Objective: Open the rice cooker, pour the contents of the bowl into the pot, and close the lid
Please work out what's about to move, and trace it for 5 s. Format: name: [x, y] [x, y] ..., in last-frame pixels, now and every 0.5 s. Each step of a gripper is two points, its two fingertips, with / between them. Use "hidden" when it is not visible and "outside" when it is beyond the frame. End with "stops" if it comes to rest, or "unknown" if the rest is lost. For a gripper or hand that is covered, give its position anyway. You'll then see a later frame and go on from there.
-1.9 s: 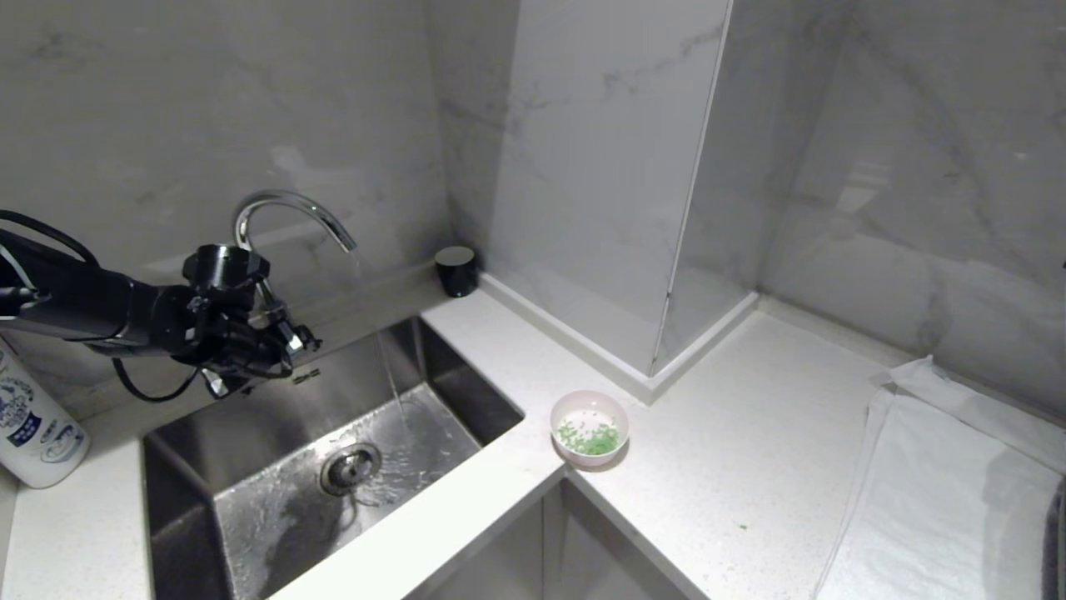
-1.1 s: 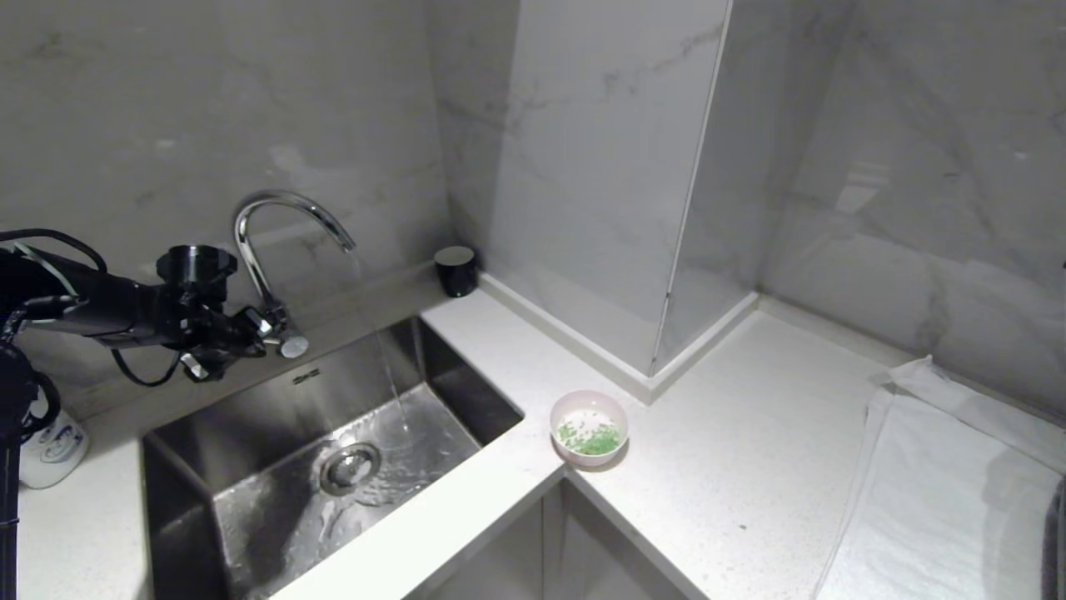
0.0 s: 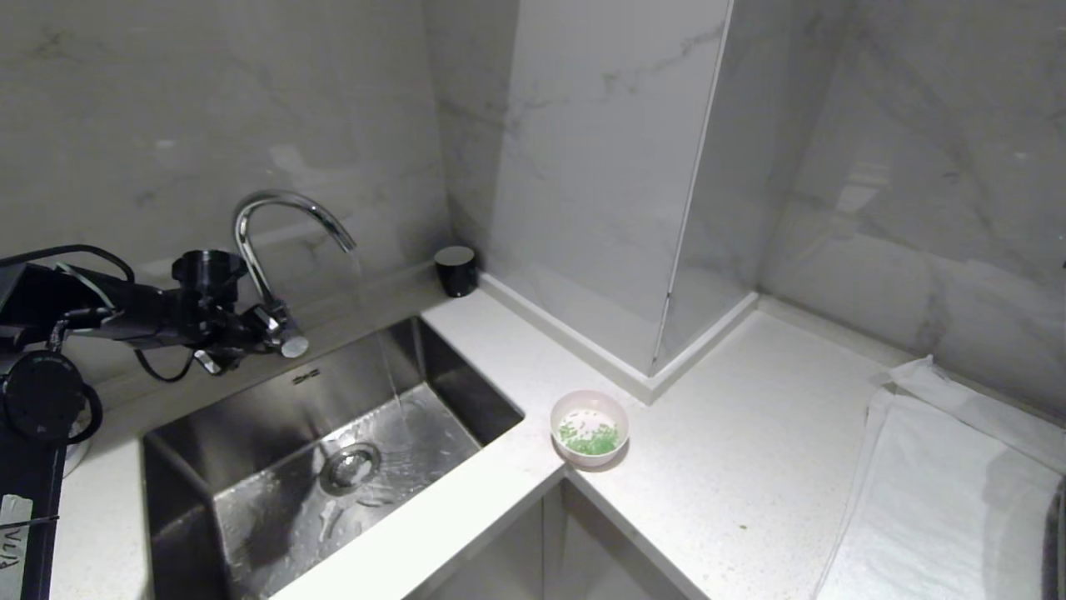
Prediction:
robot's left gripper: [237, 363]/[279, 330] [254, 352]/[256, 351] [250, 352]/[252, 351] [252, 347]/[253, 346] [259, 362]/[264, 359] [245, 355]/[279, 329] [234, 361]/[278, 326] [246, 347]/[264, 331] [251, 340]/[257, 335] [241, 343]/[247, 338] [233, 342]/[240, 337]

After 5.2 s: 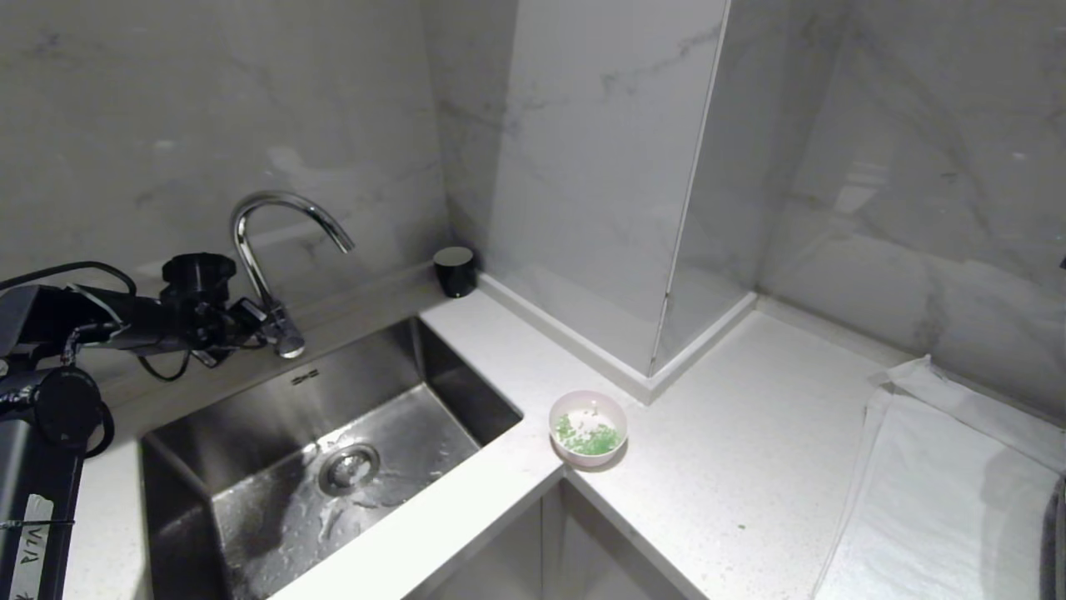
robot's left gripper: [234, 342]/[240, 336] [221, 352]/[251, 326] [204, 341]/[247, 302] [214, 371]/[266, 324] [250, 408]/[318, 365] [254, 407]/[330, 384] [220, 404]/[305, 387] [110, 396]/[217, 402] outside/[69, 497] outside outside

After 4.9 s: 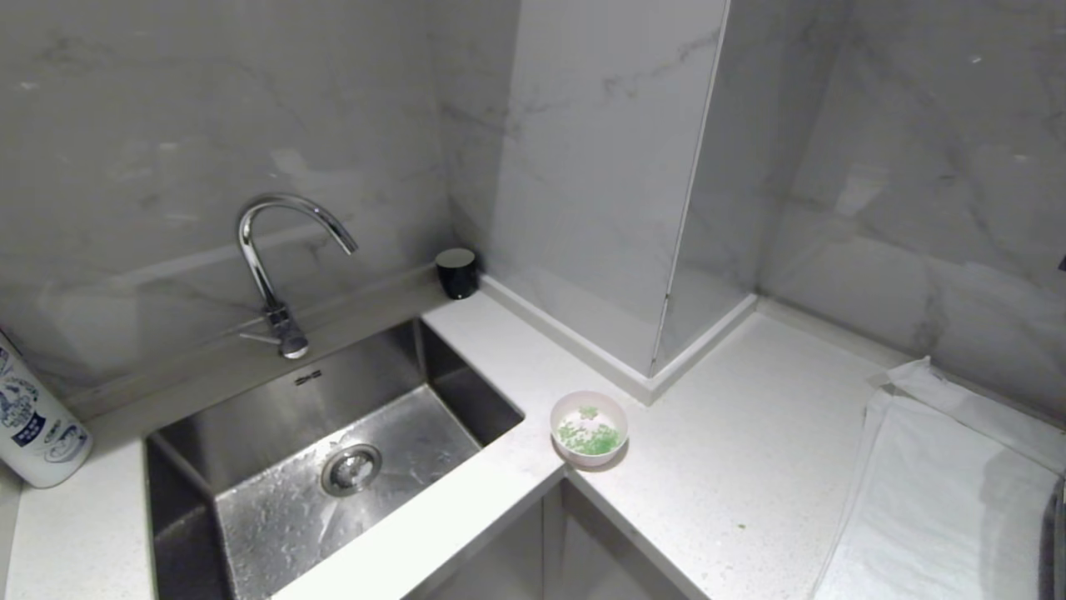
pink bowl with rice and greens: [590, 428] [590, 428] [590, 428] [590, 428] [588, 423] [586, 416] [584, 409] [579, 400] [546, 406] [365, 460] [185, 515]

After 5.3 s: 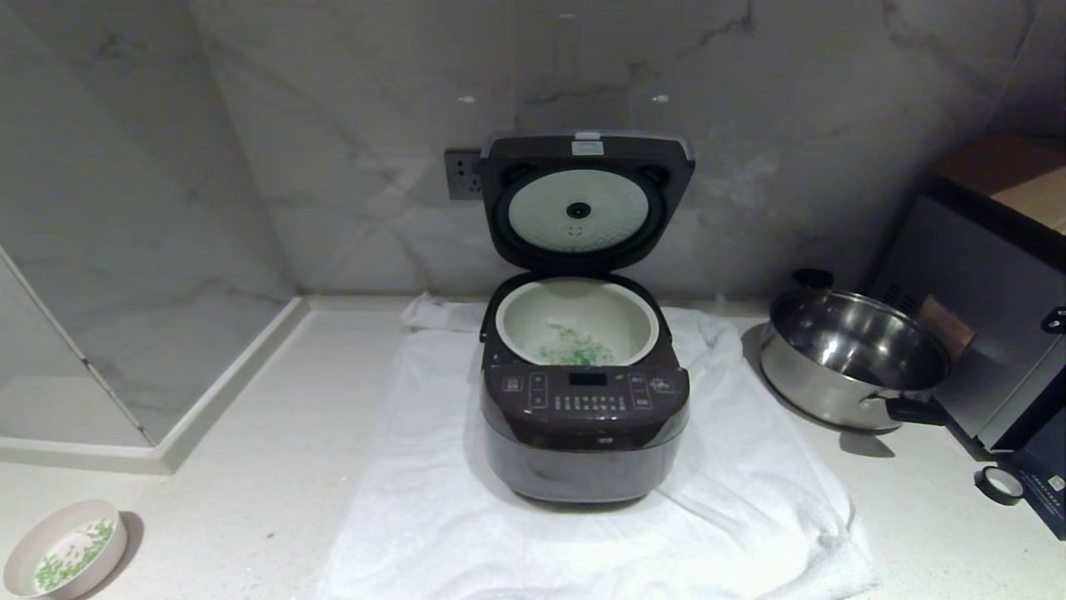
robot's left gripper: outside outside outside outside [78, 519]/[82, 518] [69, 524]/[74, 522] [66, 533]/[70, 531] outside/[4, 557] outside outside/[22, 548] outside/[49, 559]

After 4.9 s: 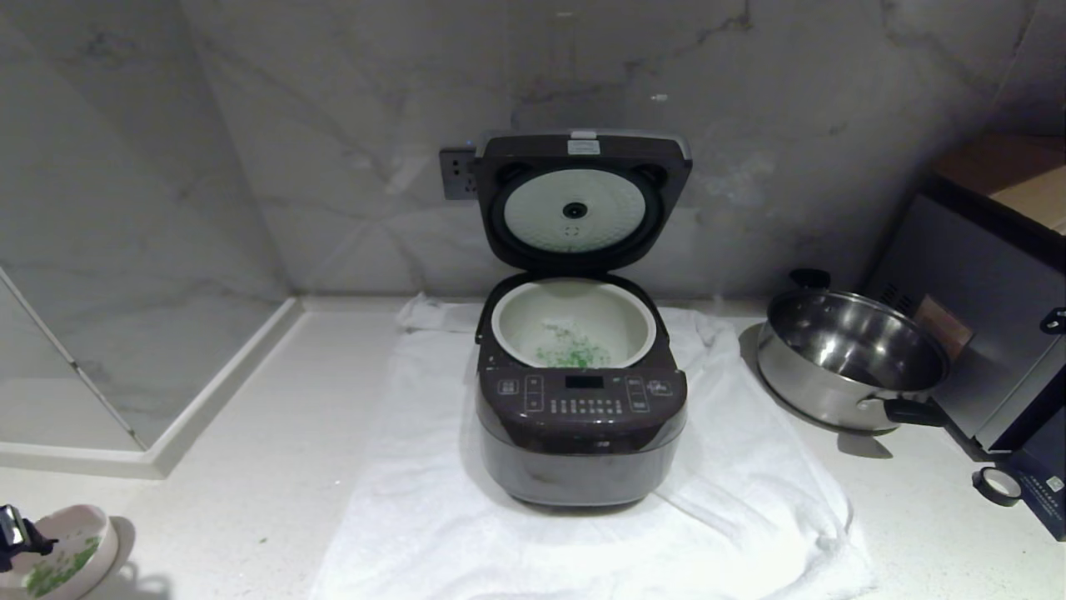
pink bowl with rice and greens: [60, 555] [59, 556] [58, 556] [59, 557] [97, 554] [136, 552] [198, 532] [262, 510] [298, 475] [312, 429] [329, 390]
robot's left gripper: outside/[44, 555] outside/[51, 566] outside/[29, 591] outside outside outside [193, 578]/[196, 577] [237, 542]/[240, 540] [253, 496]/[256, 495] [268, 444]/[271, 443] [284, 405]/[287, 404]

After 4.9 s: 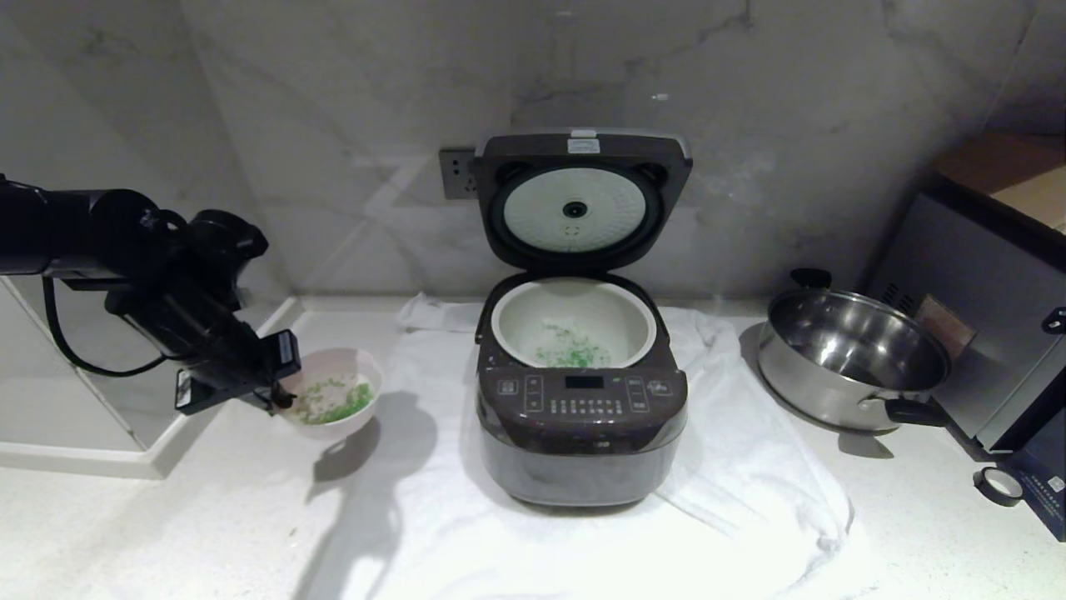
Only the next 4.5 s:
pink bowl with rice and greens: [327, 393] [344, 371] [365, 356] [392, 348] [412, 344] [414, 346] [416, 349] [411, 355] [401, 363] [392, 371]
robot's left gripper: [283, 409]/[286, 408] [301, 386]/[304, 385] [320, 370]/[323, 369] [345, 365]/[348, 364] [367, 356]/[369, 355] [375, 350]/[378, 348] [377, 357]/[379, 356] [354, 369]/[356, 368] [346, 382]/[349, 381] [346, 382]/[349, 381]

